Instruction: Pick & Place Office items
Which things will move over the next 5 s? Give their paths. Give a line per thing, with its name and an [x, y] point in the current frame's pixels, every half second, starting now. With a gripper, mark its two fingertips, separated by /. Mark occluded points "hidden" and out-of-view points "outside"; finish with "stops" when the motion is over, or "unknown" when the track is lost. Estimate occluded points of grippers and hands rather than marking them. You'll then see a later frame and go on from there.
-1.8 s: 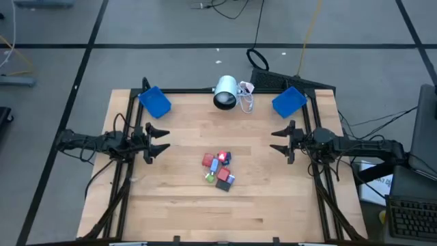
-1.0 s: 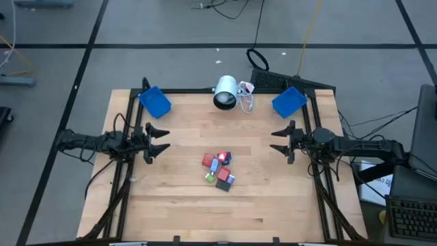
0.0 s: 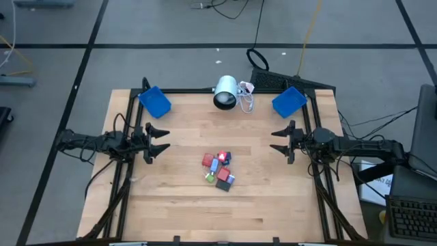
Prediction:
robot's right gripper: [270, 148]/[271, 137] [270, 148]/[271, 137] [270, 148]/[271, 137] [270, 148]/[271, 137] [271, 141]/[271, 134] [272, 142]/[270, 135] [252, 155]/[252, 142] [225, 162]/[228, 148] [220, 162]/[224, 149] stops

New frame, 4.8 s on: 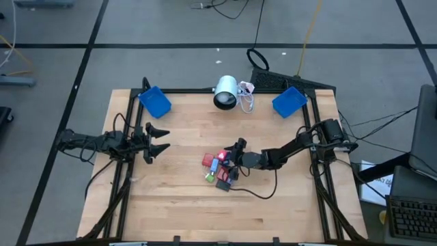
pink pencil sharpener: [222, 156] [222, 156] [223, 154] [222, 155] [222, 155] [221, 157] [227, 173] [241, 196] [246, 204] [235, 187] [227, 164]
robot's right gripper: [219, 163]/[223, 149] [220, 159]/[223, 149] [220, 158]/[223, 151] [220, 158]/[223, 151] [220, 160]/[222, 152] [219, 160]/[221, 152] [227, 177]/[224, 168] [246, 202]/[239, 195] [256, 210]/[247, 204] [235, 189]/[230, 181] [227, 167]/[226, 158]

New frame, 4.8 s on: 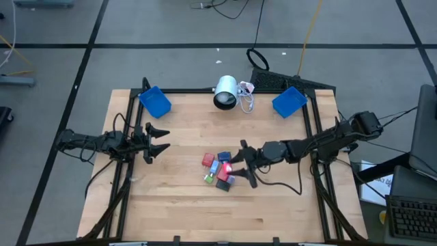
pink pencil sharpener: [227, 168] [227, 159] [231, 141] [247, 129] [262, 123] [271, 115] [284, 106] [288, 102] [286, 106] stops
robot's right gripper: [228, 172]/[226, 163] [227, 162]/[227, 154] [230, 145]/[231, 137] [249, 127]/[252, 121] [265, 120]/[269, 116] [268, 116]/[273, 113] [280, 105]/[286, 103] [285, 101]/[291, 100] [284, 104]/[290, 104] [283, 104]/[291, 103] [268, 104]/[273, 100]

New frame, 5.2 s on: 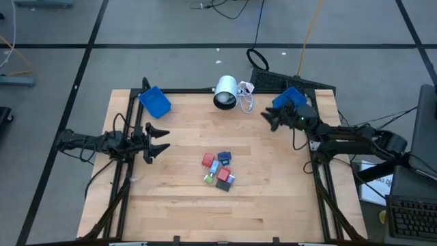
robot's right gripper: [260, 113]/[264, 109] [253, 137]/[253, 131] [258, 163]/[254, 155] [254, 173]/[252, 163] [231, 183]/[230, 169] [228, 188]/[229, 174] [227, 186]/[231, 173] [229, 185]/[233, 173] [229, 184]/[233, 172] [229, 183]/[232, 172] [229, 184]/[232, 175]

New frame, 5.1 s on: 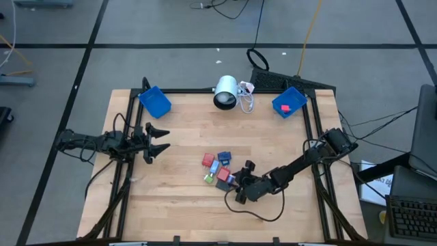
purple pencil sharpener: [231, 179] [231, 179] [231, 179] [231, 179] [231, 179] [231, 179] [230, 179] [229, 179] [230, 176] [242, 171] [249, 159]
robot's right gripper: [229, 183]/[232, 175] [229, 182]/[232, 175] [230, 182]/[232, 176] [229, 182]/[232, 176] [230, 182]/[232, 176] [230, 182]/[232, 176] [230, 182]/[232, 176] [229, 181]/[231, 175] [227, 180]/[228, 173] [241, 173]/[242, 166] [252, 162]/[251, 156]

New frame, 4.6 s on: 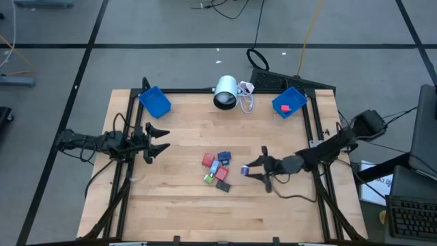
purple pencil sharpener: [245, 170] [251, 156] [252, 137] [258, 117] [270, 105] [281, 99] [287, 95] [289, 94] [288, 96] stops
robot's right gripper: [246, 174]/[245, 167] [251, 159]/[250, 152] [250, 138]/[251, 133] [254, 119]/[258, 115] [266, 105]/[270, 103] [277, 99]/[283, 98] [286, 93]/[292, 92] [287, 96]/[293, 95] stops

